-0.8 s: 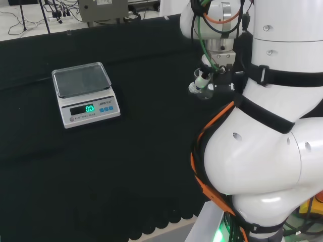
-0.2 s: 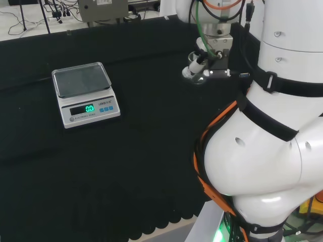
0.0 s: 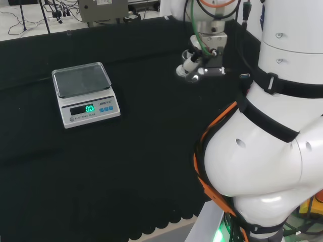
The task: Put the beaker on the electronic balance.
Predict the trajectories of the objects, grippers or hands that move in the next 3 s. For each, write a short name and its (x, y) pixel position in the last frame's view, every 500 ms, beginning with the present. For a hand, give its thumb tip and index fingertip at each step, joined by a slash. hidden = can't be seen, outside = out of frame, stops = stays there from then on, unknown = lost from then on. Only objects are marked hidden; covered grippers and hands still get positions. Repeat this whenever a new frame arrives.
clear glass beaker: (191, 66) (158, 60) (125, 55) (98, 52) (91, 62) (88, 66) (87, 68)
white robot hand: (180, 72)/(192, 50) (147, 67)/(157, 45) (114, 62)/(121, 39) (88, 60)/(92, 36) (82, 69)/(85, 44) (78, 72)/(78, 46) (77, 73)/(75, 46)

